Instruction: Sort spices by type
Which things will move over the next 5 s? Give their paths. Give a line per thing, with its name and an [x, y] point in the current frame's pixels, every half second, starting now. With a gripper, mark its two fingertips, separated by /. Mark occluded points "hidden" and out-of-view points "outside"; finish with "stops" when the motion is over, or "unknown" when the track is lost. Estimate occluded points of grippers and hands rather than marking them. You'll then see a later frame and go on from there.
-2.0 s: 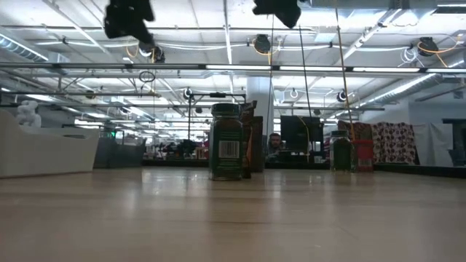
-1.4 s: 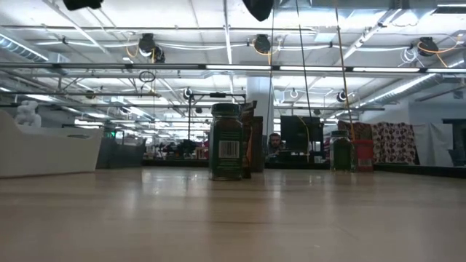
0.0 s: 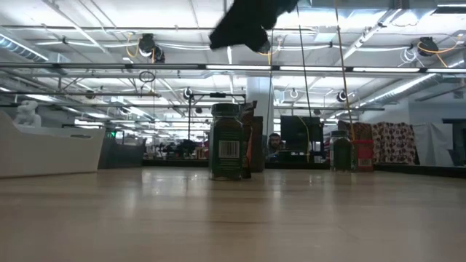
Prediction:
brown spice packet: [244, 139] [244, 139] [244, 139] [244, 139] [244, 139] [244, 139] [244, 139] [244, 139] [244, 140] [248, 141] [250, 127]
robot's left gripper: outside outside outside outside [59, 3]/outside [66, 6]/outside [75, 12]/outside [76, 10]/outside [76, 10]/outside [79, 10]/outside [91, 13]/outside
robot's right gripper: [213, 44]/[214, 50] [233, 76]/[237, 82] [229, 85]/[234, 92] [226, 83]/[235, 94] [227, 85]/[237, 95] [231, 89]/[241, 99] [230, 87]/[241, 98] [225, 104]/[237, 114] [217, 127]/[231, 135] [233, 136]/[237, 138] [243, 122]/[243, 122]

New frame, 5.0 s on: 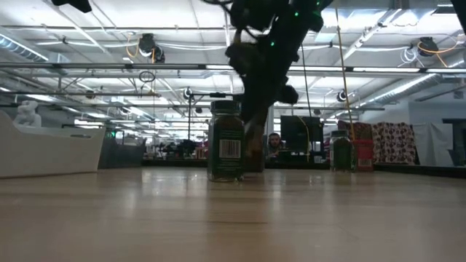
brown spice packet: [250, 127] [260, 89] [265, 67] [257, 67] [250, 94] [242, 120] [240, 125] [240, 131] [240, 137] [240, 139] [240, 141]
robot's left gripper: [91, 13]/outside [126, 0]/outside [175, 11]/outside [195, 56]/[197, 46] [198, 57]/[202, 47] [187, 49]/[189, 38] [182, 54]/[184, 41] [185, 46]/[186, 32] stops
robot's right gripper: [243, 122]/[243, 122] [258, 69]/[258, 69] [264, 62]/[264, 62] [256, 59]/[256, 59] [246, 94]/[246, 94] [242, 111]/[242, 111] [239, 115]/[239, 115] [240, 123]/[240, 123] [240, 124]/[240, 124] [238, 128]/[238, 128] [238, 128]/[238, 128]

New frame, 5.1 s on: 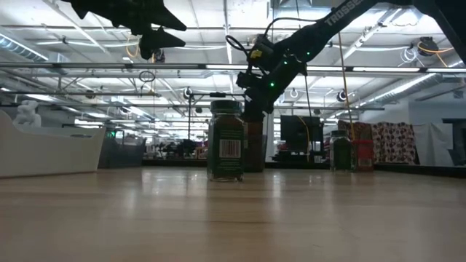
robot's left gripper: [186, 44]/[186, 29] [186, 44]/[186, 29] [186, 44]/[186, 29] [186, 44]/[186, 29] [184, 47]/[185, 32] [157, 40]/[154, 14] outside outside outside outside outside
robot's right gripper: [238, 128]/[238, 128] [237, 128]/[239, 128] [237, 128]/[239, 128] [236, 119]/[239, 119] [243, 80]/[246, 83] [247, 20]/[245, 32] [247, 16]/[243, 26] [247, 17]/[243, 25] [249, 19]/[245, 28] stops

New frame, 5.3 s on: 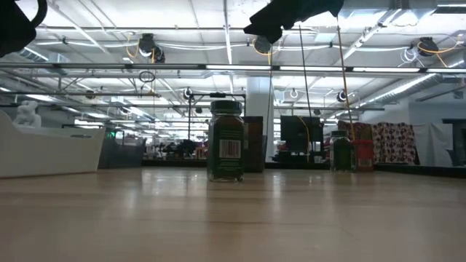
red spice packet: hidden hidden [28, 38] [181, 45] [219, 79] [225, 100] [235, 96] [242, 93] [234, 94] [238, 104] [241, 115]
robot's left gripper: outside outside outside [175, 18]/[175, 18] [213, 59]/[213, 59] [221, 81]/[221, 81] [235, 81]/[235, 81] [245, 76]/[245, 76] [239, 71]/[239, 71] [242, 84]/[242, 84] [246, 96]/[246, 96]
robot's right gripper: [250, 21]/[245, 30] [250, 21]/[245, 29] [249, 20]/[244, 28] [248, 17]/[244, 28] [246, 15]/[245, 30] [257, 35]/[259, 50] [271, 30]/[274, 42] [280, 17]/[282, 29] [284, 22]/[285, 32] [289, 27]/[290, 37] [290, 28]/[290, 38]

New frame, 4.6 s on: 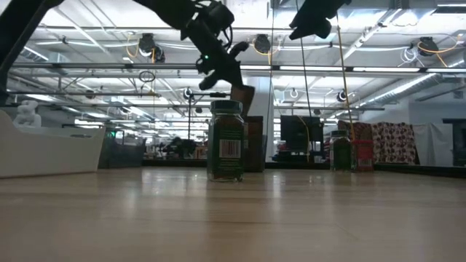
red spice packet: [240, 106] [242, 118] [238, 136] [237, 142] stops
robot's left gripper: [243, 88]/[243, 88] [245, 99]/[245, 99] [238, 119]/[238, 118] [239, 119]/[239, 119] [238, 122]/[241, 117] [239, 108]/[244, 102] [228, 55]/[232, 50] [164, 56]/[164, 48] [120, 35]/[114, 26] [152, 26]/[144, 19] [190, 49]/[186, 42]
robot's right gripper: [290, 28]/[290, 38] [290, 28]/[291, 38] [290, 28]/[291, 38] [290, 28]/[291, 38] [290, 28]/[291, 38] [290, 28]/[291, 38] [285, 25]/[286, 35] [274, 19]/[272, 31] outside/[245, 14] outside/[271, 14] [331, 6]/[329, 26]

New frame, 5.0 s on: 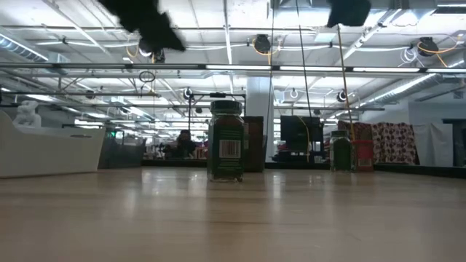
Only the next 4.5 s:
green-lidded glass spice jar with barcode: [226, 141] [226, 141] [226, 141] [226, 141] [226, 141] [226, 141] [226, 141] [226, 141] [214, 123] [179, 89]
robot's left gripper: [190, 49]/[186, 42] [240, 52]/[244, 35] [243, 81]/[252, 65] [240, 88]/[249, 74] [229, 107]/[234, 98] [230, 124]/[235, 118] [236, 122]/[242, 116] [236, 123]/[240, 118] [234, 103]/[238, 97] [184, 76]/[191, 72]
robot's right gripper: [331, 6]/[329, 26] outside/[359, 2] outside/[359, 1] outside outside/[347, 1] [307, 8]/[306, 25] [308, 49]/[308, 50] [301, 66]/[301, 66] [301, 67]/[301, 67] [296, 65]/[296, 65]

